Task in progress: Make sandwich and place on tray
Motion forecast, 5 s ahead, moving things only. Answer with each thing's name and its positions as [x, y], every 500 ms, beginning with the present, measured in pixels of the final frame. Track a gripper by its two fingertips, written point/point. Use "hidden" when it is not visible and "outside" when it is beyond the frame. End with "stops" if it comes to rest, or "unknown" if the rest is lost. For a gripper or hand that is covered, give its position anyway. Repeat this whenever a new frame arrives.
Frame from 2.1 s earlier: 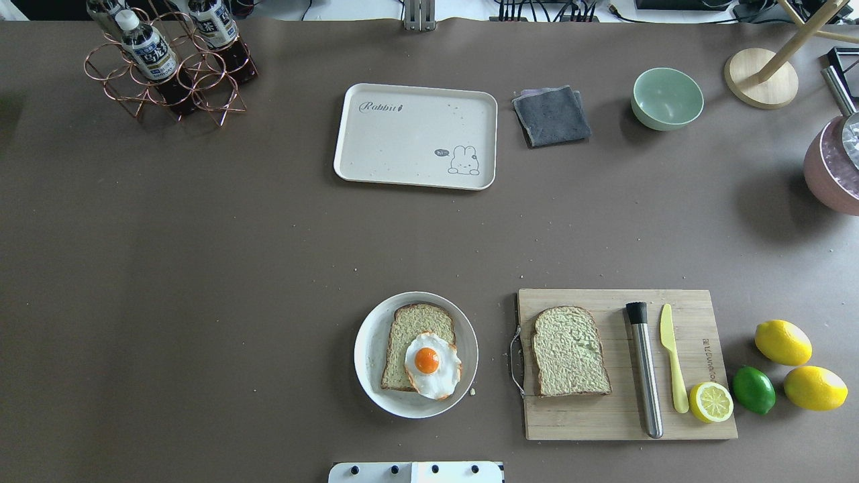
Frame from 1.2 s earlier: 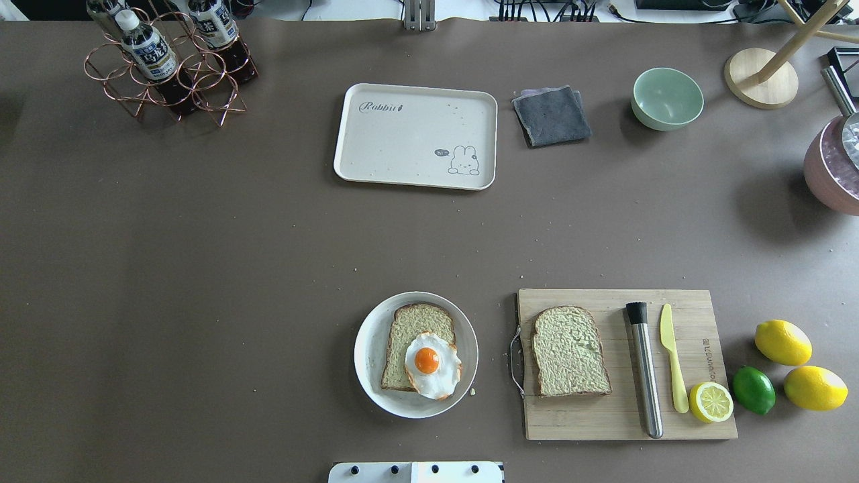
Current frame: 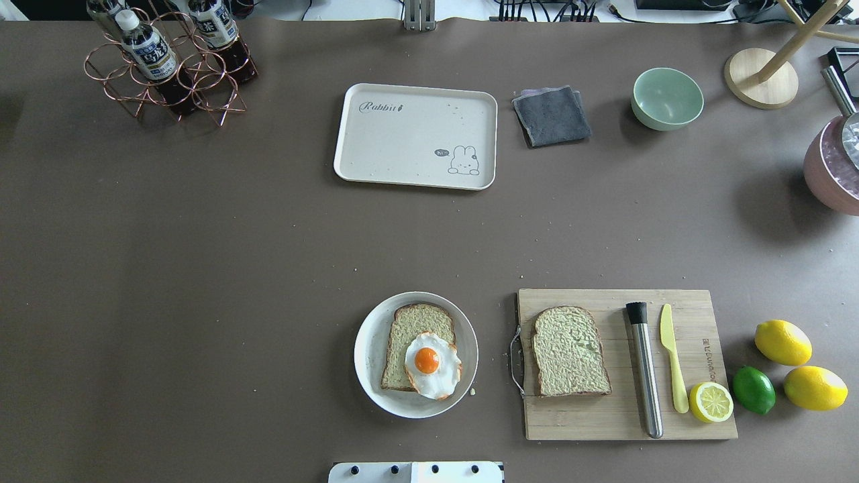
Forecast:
robot's left gripper: outside outside outside outside [7, 134]/[52, 145] [132, 175]/[177, 179] [201, 193]/[247, 195] [207, 192]/[254, 195] stops
robot's right gripper: outside outside outside outside [790, 193]/[843, 191] [663, 240]/[714, 245] [605, 312]/[653, 312] [595, 359]/[636, 355] [591, 373]/[619, 370] [586, 374]/[611, 372] [589, 377]/[601, 376]

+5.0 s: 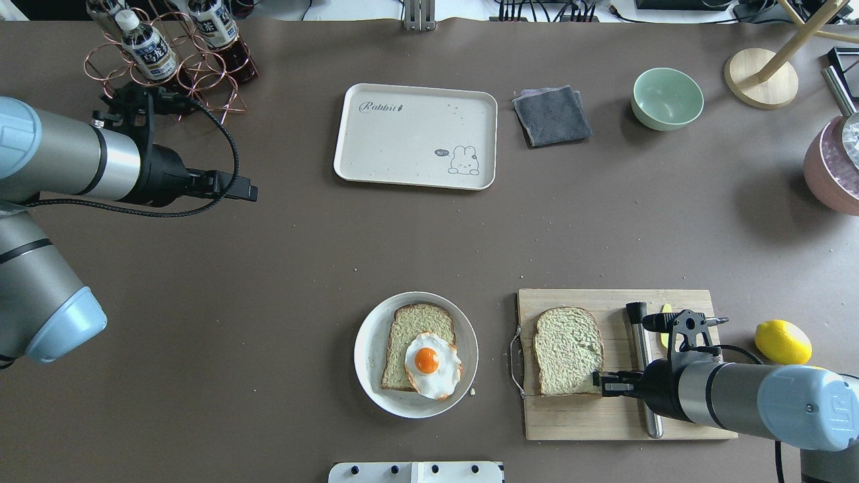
plain bread slice: [570, 352] [564, 342] [555, 329] [531, 322] [499, 317] [426, 342] [419, 352] [415, 347] stops
robot's right gripper: [590, 377]/[600, 376] [589, 375]/[591, 375] [580, 356]/[582, 356] [519, 346]/[521, 346] [456, 368]/[459, 368] [447, 385]/[449, 385] [439, 383]/[442, 383] [439, 377]/[441, 377] [439, 377]/[442, 377] [435, 376]/[438, 377] [430, 363]/[453, 364]

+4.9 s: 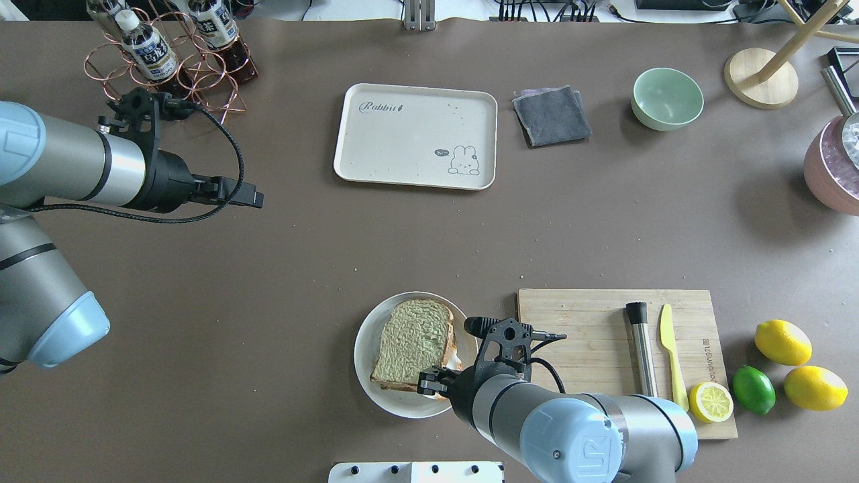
plain bread slice: [412, 343] [412, 343] [412, 343] [412, 343] [412, 343] [412, 343] [412, 344] [417, 345] [421, 345] [420, 276] [419, 208]
round white plate: [416, 354] [416, 354] [416, 354] [416, 354] [416, 354] [416, 354] [416, 354] [421, 354] [425, 354] [424, 285] [422, 216]
plain bread slice: [419, 347] [419, 347] [419, 347] [419, 347] [419, 347] [419, 347] [419, 348] [424, 349] [428, 349] [426, 281] [424, 213]
fried egg: [432, 365] [432, 365] [432, 365] [432, 365] [432, 365] [432, 365] [433, 365] [438, 366] [444, 366] [441, 297] [439, 227]
robot's left gripper: [214, 197]/[260, 200] [226, 213]/[272, 214] [273, 263]/[319, 260] [320, 322]/[364, 320] [331, 338]/[370, 336] [345, 338]/[371, 337] [349, 340]/[367, 340] [359, 347]/[371, 347] [370, 346]/[371, 346] [373, 307]/[374, 307] [362, 222]/[364, 222]
robot's right gripper: [433, 370]/[445, 370] [454, 306]/[501, 311] [555, 232]/[608, 229] [701, 202]/[755, 189] [811, 211]/outside [837, 213]/outside [845, 213]/outside [845, 213]/outside [852, 216]/outside outside outside

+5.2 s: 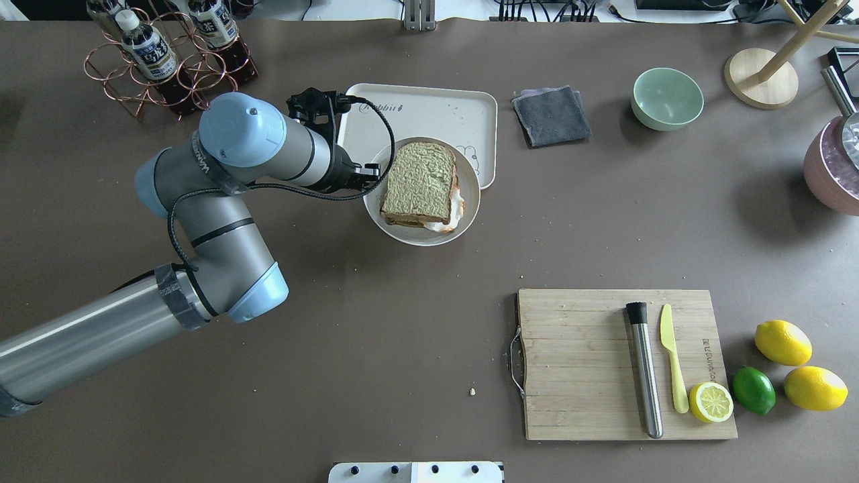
plain bread slice: [419, 182] [430, 118] [426, 117] stops
round white plate: [421, 190] [431, 126] [428, 127] stops
plain bread slice: [423, 188] [433, 124] [429, 124] stops
fried egg: [438, 201] [445, 137] [442, 136] stops
robot's left gripper: [366, 188]/[367, 188] [379, 118]/[380, 118] [373, 110]/[376, 110] [330, 97]/[372, 101] [263, 131]/[308, 134] [111, 163]/[160, 173] outside outside outside outside outside

